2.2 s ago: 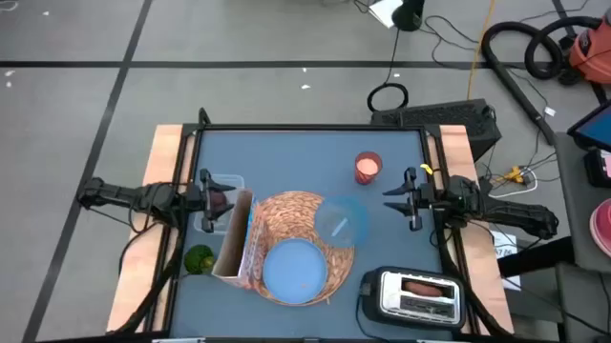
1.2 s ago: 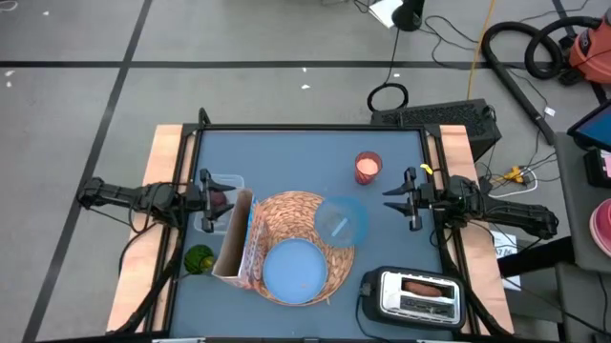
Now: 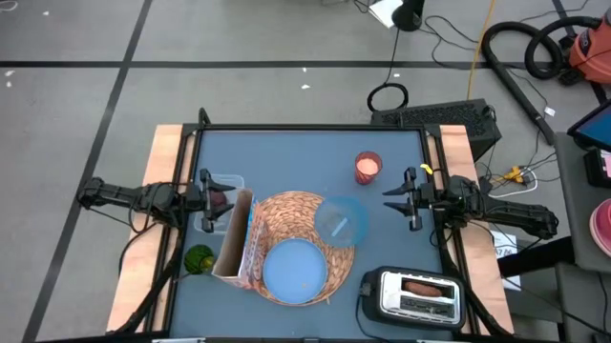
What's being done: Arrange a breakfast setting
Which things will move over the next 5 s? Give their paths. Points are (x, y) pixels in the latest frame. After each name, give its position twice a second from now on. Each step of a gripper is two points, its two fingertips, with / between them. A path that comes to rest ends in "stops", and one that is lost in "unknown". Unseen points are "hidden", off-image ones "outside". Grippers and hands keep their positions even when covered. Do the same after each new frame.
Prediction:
robot's left gripper: (236, 189)/(237, 205) (234, 187)/(235, 203) (215, 170)/(213, 186) (199, 160)/(190, 172) (206, 154)/(200, 166) (222, 146)/(223, 156) (226, 159)/(233, 166) (215, 207)/(227, 210) (223, 219)/(236, 222) (221, 227)/(236, 232) (223, 229)/(235, 232)

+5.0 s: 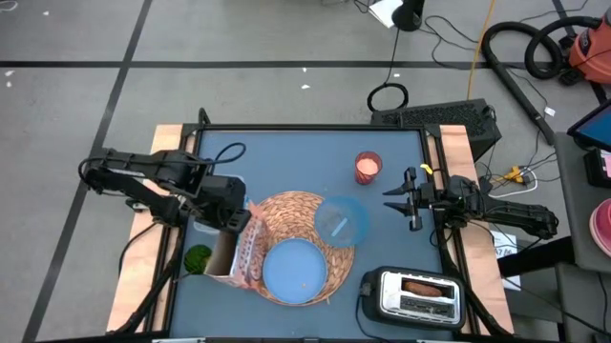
Cheerios cereal box: (239, 242) (238, 240) (235, 236) (240, 227) (256, 218) (268, 215) (275, 216) (284, 218) stops
robot's left gripper: (223, 229)/(235, 232) (230, 228)/(230, 228) (228, 224)/(228, 224) (227, 211)/(227, 211) (243, 203)/(243, 203) (247, 200)/(247, 200) (262, 201)/(262, 201) (269, 204)/(269, 204) stops
robot's right gripper: (383, 205)/(382, 196) (383, 205)/(382, 197) (383, 205)/(382, 196) (383, 204)/(383, 196) (384, 208)/(382, 192) (386, 210)/(381, 190) (397, 199)/(387, 179) (366, 195)/(360, 172) (330, 201)/(321, 178) (323, 218)/(310, 198) (322, 227)/(311, 210)

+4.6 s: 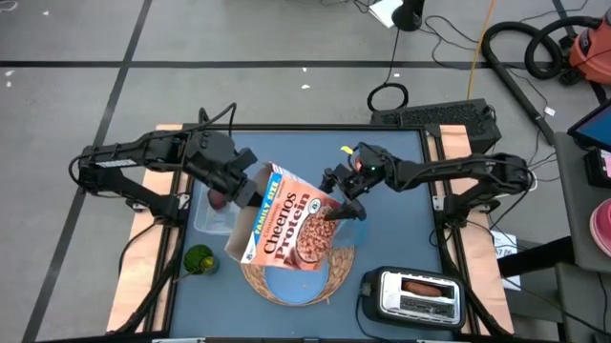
Cheerios cereal box: (284, 218) (283, 219) (283, 218) (283, 215) (283, 215) (288, 185) (318, 131) (345, 106) (351, 105) stops
robot's left gripper: (269, 204)/(269, 204) (269, 204)/(269, 204) (269, 202)/(270, 203) (268, 196)/(271, 198) (241, 183)/(241, 186) (216, 171)/(216, 178) (259, 191)/(259, 198) (276, 192)/(276, 200) (278, 192)/(278, 202) (279, 172)/(282, 196) (296, 163)/(303, 190)
robot's right gripper: (322, 219)/(310, 200) (322, 227)/(311, 213) (320, 224)/(312, 214) (320, 224)/(312, 213) (320, 224)/(312, 213) (324, 206)/(316, 194) (340, 160)/(337, 146) (351, 148)/(349, 132) (350, 151)/(348, 135) (346, 154)/(344, 138) (347, 155)/(344, 139)

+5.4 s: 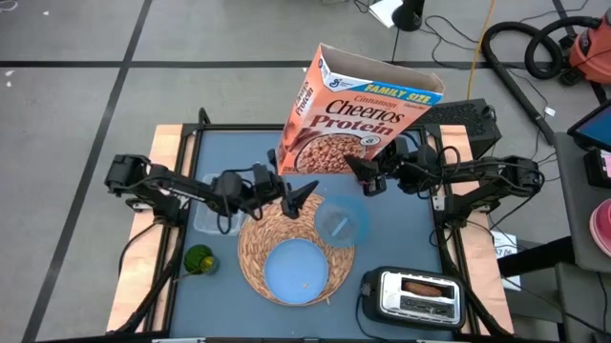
Cheerios cereal box: (353, 110) (351, 110) (349, 110) (347, 112) (347, 114) (347, 117) (346, 121) (343, 132) (325, 161) (303, 186) (293, 200)
robot's left gripper: (309, 155)/(318, 183) (308, 148)/(319, 177) (308, 147)/(318, 176) (304, 142)/(315, 169) (306, 147)/(313, 165) (306, 149)/(314, 167) (304, 150)/(311, 169) (296, 158)/(302, 178) (276, 172)/(279, 192) (258, 189)/(259, 207) (253, 199)/(254, 215)
robot's right gripper: (347, 155)/(344, 139) (344, 156)/(342, 140) (343, 156)/(341, 140) (342, 156)/(340, 140) (341, 158)/(339, 141) (342, 161)/(338, 142) (333, 173)/(328, 145) (346, 183)/(344, 155) (366, 191)/(363, 163) (371, 195)/(368, 168) (371, 195)/(368, 168)

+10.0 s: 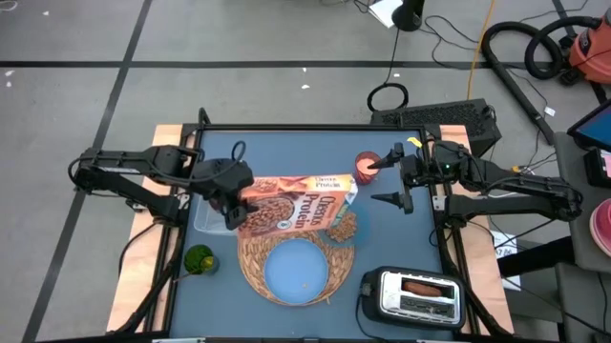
Cheerios cereal box: (294, 205) (293, 206) (294, 201) (295, 202) (294, 199) (292, 199) (292, 201) (294, 199) (297, 193) (300, 169) (304, 140)
robot's left gripper: (255, 194)/(258, 209) (254, 193)/(258, 209) (254, 191)/(258, 206) (256, 192)/(260, 208) (253, 190)/(256, 205) (251, 190)/(255, 205) (251, 190)/(254, 206) (250, 190)/(254, 206) (254, 189)/(257, 205) (250, 166)/(251, 185) (250, 147)/(251, 170)
robot's right gripper: (371, 195)/(368, 168) (371, 196)/(368, 168) (371, 196)/(368, 168) (371, 196)/(368, 168) (371, 196)/(368, 168) (371, 196)/(368, 168) (371, 196)/(368, 168) (382, 194)/(378, 165) stops

